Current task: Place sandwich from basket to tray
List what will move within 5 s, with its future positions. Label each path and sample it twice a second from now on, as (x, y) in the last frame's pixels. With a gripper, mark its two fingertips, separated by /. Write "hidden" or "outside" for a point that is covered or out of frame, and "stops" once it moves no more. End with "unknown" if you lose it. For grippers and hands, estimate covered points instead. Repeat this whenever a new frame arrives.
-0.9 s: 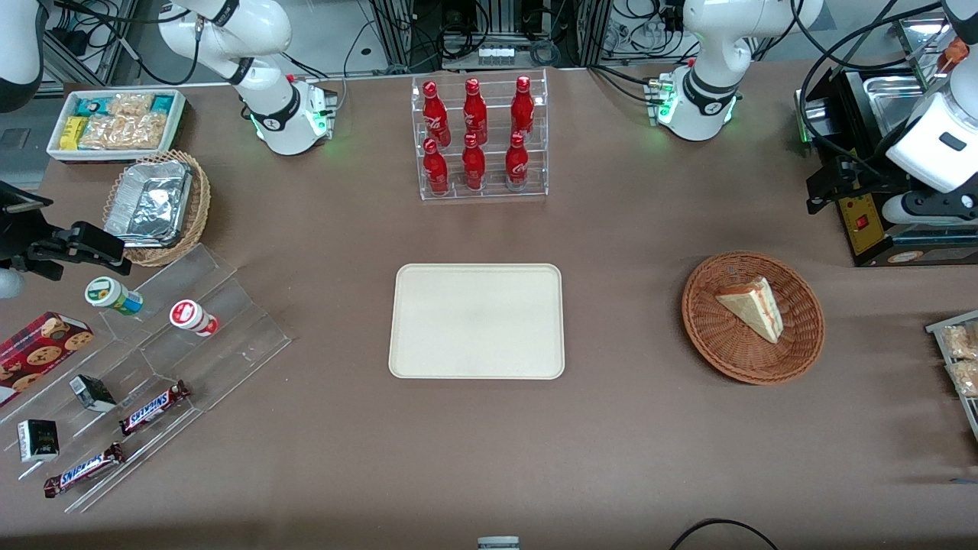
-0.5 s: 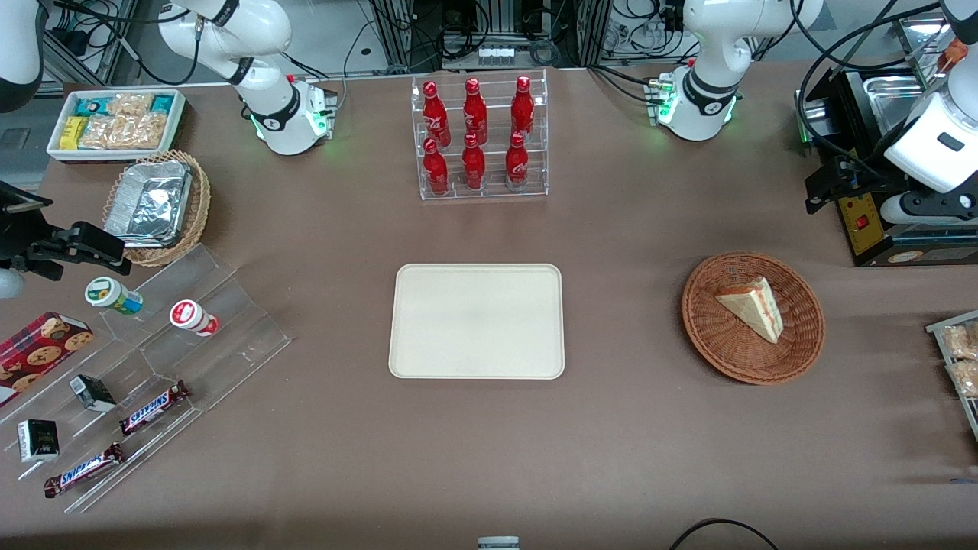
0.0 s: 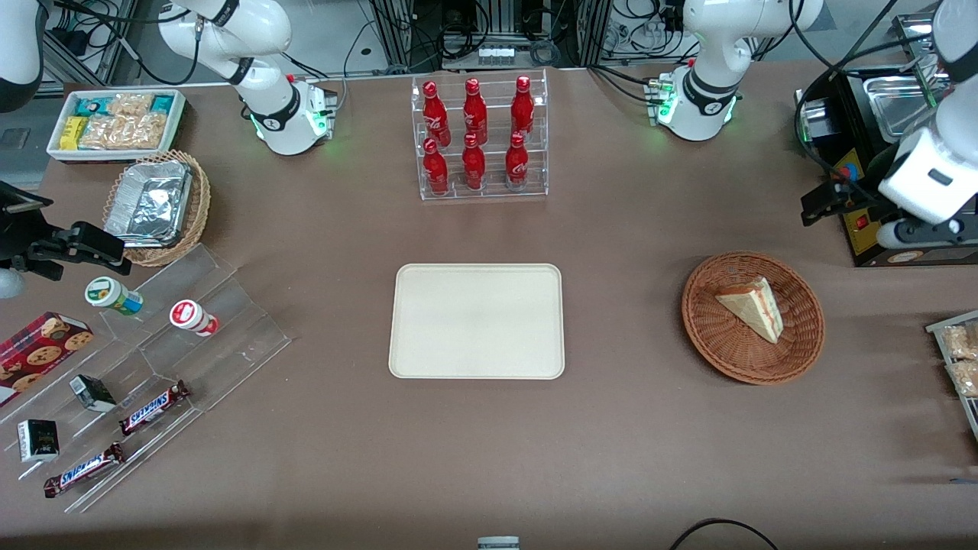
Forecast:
triangular sandwich: (753, 307) (753, 307) (753, 307) (753, 307) (753, 307) (753, 307) (746, 310) (724, 321) (655, 323) (565, 318) (525, 316)
gripper: (806, 221)/(867, 216) (821, 247)/(872, 233) (804, 278)/(843, 253) (776, 307)/(800, 274) (749, 317)/(772, 286) (739, 317)/(760, 291) (741, 313)/(752, 299) (734, 317)/(747, 304) (648, 321)/(665, 311) (559, 306)/(577, 303) (516, 304)/(533, 303)

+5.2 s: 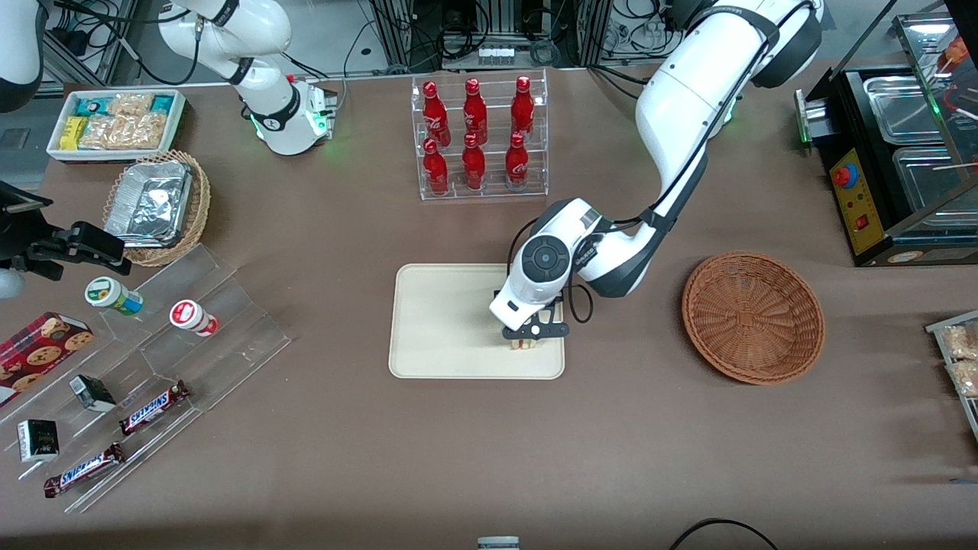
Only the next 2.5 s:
gripper: (516, 306)/(533, 305) (510, 307)/(539, 305) (548, 327)/(593, 319) (683, 314)/(734, 299) (760, 255)/(817, 243) (802, 205)/(867, 201)

